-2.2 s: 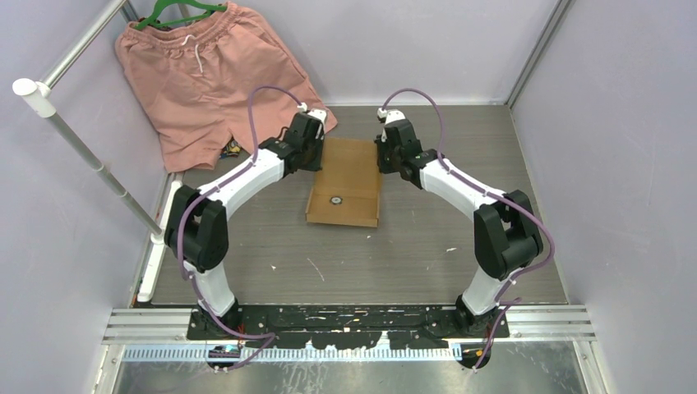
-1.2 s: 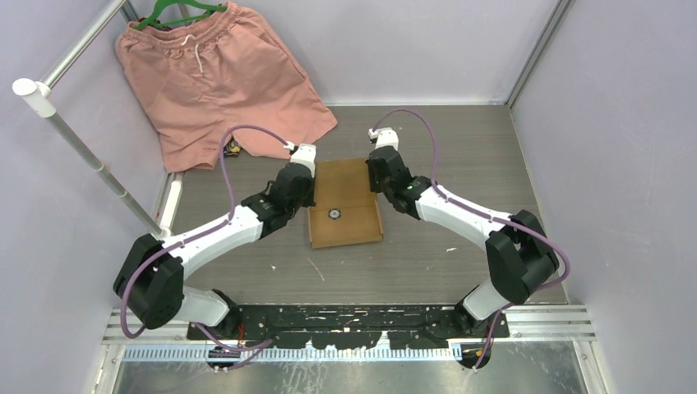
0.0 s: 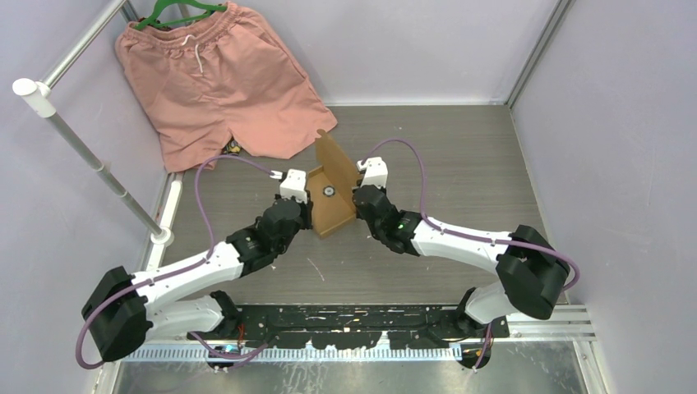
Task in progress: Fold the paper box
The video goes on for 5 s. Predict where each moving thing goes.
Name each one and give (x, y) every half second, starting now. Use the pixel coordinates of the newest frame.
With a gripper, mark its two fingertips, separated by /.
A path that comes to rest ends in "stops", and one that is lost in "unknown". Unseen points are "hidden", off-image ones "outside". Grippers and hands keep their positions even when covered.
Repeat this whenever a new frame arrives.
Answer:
robot's left gripper: (306, 200)/(311, 201) (284, 177)/(292, 177) (290, 162)/(304, 162) (287, 154)/(301, 155) (294, 142)/(305, 144) (297, 142)/(307, 144) (298, 142)/(308, 144) (299, 142)/(308, 143) (295, 139)/(304, 141) (305, 135)/(309, 135) (309, 134)/(312, 136)
robot's right gripper: (361, 195)/(362, 194) (362, 198)/(385, 193) (364, 194)/(388, 189) (370, 198)/(381, 194) (369, 188)/(377, 185) (367, 188)/(373, 186) (368, 191)/(371, 190) (370, 183)/(371, 183) (383, 177)/(384, 176) (377, 182)/(378, 182) (376, 181)/(377, 180)

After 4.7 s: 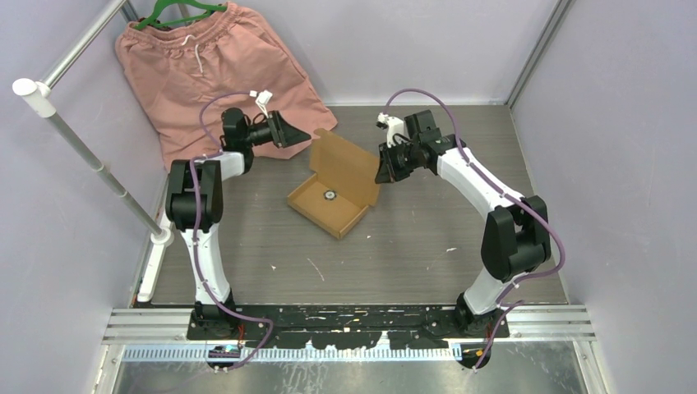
robot's left gripper: (307, 134)/(310, 135) (313, 138)/(316, 140) (316, 147)/(318, 148) (315, 143)/(318, 144) (313, 142)/(316, 143) (313, 141)/(315, 142) (311, 141)/(314, 142) (311, 143)/(314, 144) (313, 146)/(315, 147) (314, 141)/(318, 143) (316, 140)/(318, 141)

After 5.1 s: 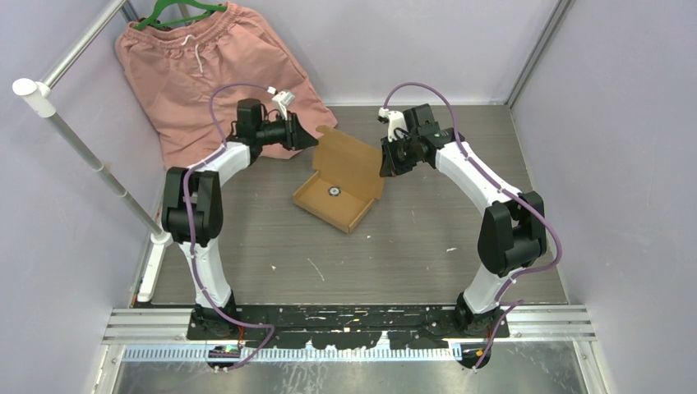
brown cardboard box: (341, 180) (341, 178) (342, 177) (345, 184) (346, 191) (346, 192) (345, 193) (346, 195) (346, 199) (343, 205) (345, 211)
robot's left gripper: (316, 140)/(318, 141) (319, 140)/(321, 141) (320, 141)/(321, 142) (318, 150)/(319, 150) (315, 158)/(315, 159) (313, 160)/(314, 160) (312, 161)/(313, 161) (311, 171)/(312, 171) (310, 181)/(310, 181) (309, 179)/(310, 180) (310, 186)/(311, 186)

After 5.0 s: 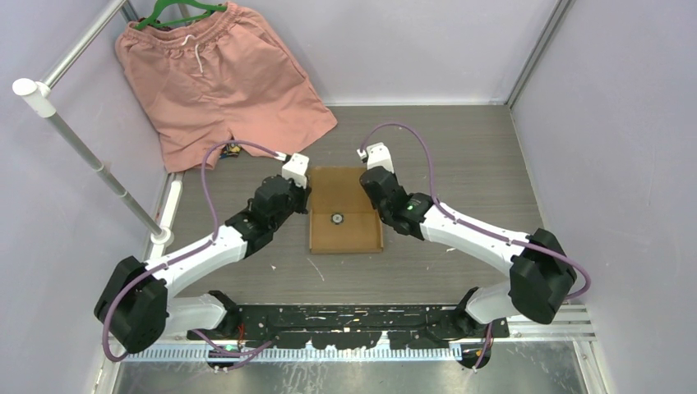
brown cardboard box: (345, 211) (346, 214) (348, 220) (349, 225) (350, 226) (351, 226) stops
robot's left gripper: (310, 187)/(310, 187) (309, 192)/(310, 192) (314, 201)/(315, 201) (316, 210)/(317, 210) (317, 221)/(318, 222) (318, 229)/(319, 230) (317, 232)/(318, 232) (314, 236)/(316, 237) (310, 237)/(312, 237) (299, 237)/(301, 237) (298, 236)/(300, 237)
robot's right gripper: (380, 187)/(380, 187) (379, 190)/(380, 190) (381, 197)/(382, 197) (384, 207)/(384, 206) (382, 219)/(383, 219) (369, 236)/(374, 235) (365, 245)/(381, 240) (365, 239)/(388, 232) (376, 206)/(400, 203) (355, 178)/(378, 177) (341, 197)/(360, 196)

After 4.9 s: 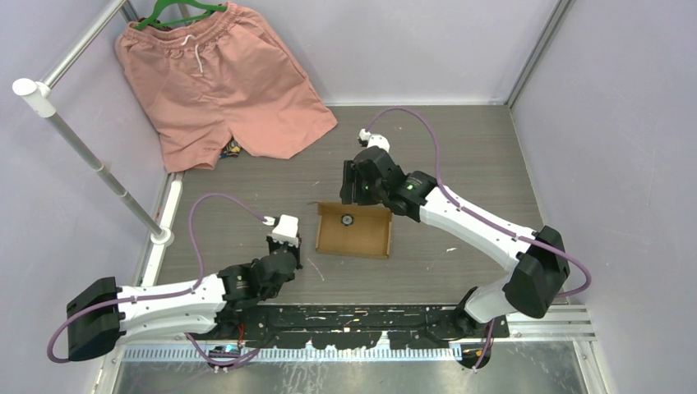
robot's left gripper: (298, 236)/(300, 237) (298, 236)/(300, 237) (295, 229)/(297, 229) (317, 236)/(319, 237) (324, 243)/(326, 244) (325, 248)/(327, 248) (325, 248)/(326, 249) (321, 244)/(323, 245) (316, 196)/(319, 197) (325, 190)/(327, 190) (329, 195)/(332, 195)
robot's right gripper: (341, 194)/(361, 193) (344, 228)/(363, 225) (346, 242)/(364, 239) (346, 248)/(363, 245) (345, 248)/(362, 245) (346, 249)/(363, 246) (352, 245)/(370, 243) (354, 266)/(371, 261) (349, 267)/(366, 262) (330, 262)/(347, 257) (326, 260)/(340, 256)

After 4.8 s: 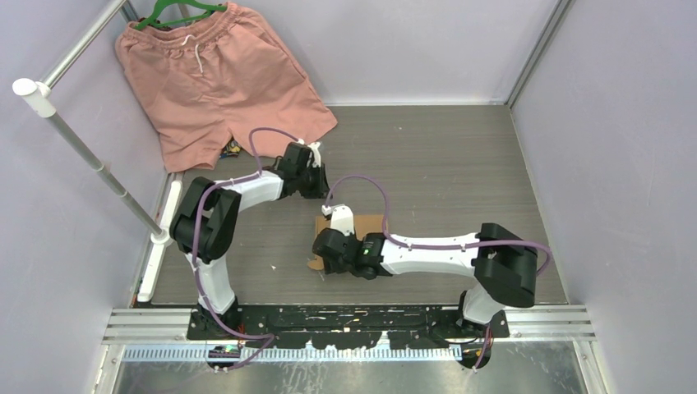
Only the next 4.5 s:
robot's left gripper: (329, 195)/(331, 195) (329, 197)/(331, 197) (330, 199)/(332, 198) (331, 199)/(333, 199) (331, 199)/(333, 199) (332, 195)/(334, 194) (331, 175)/(332, 175) (331, 190)/(332, 190) (326, 195)/(330, 196) (327, 199)/(331, 200)
robot's right gripper: (327, 261)/(343, 257) (325, 265)/(338, 261) (323, 269)/(336, 265) (320, 274)/(334, 269) (321, 276)/(332, 272) (330, 276)/(341, 271) (338, 254)/(350, 250) (345, 252)/(353, 250) (344, 259)/(352, 256) (345, 260)/(353, 257)

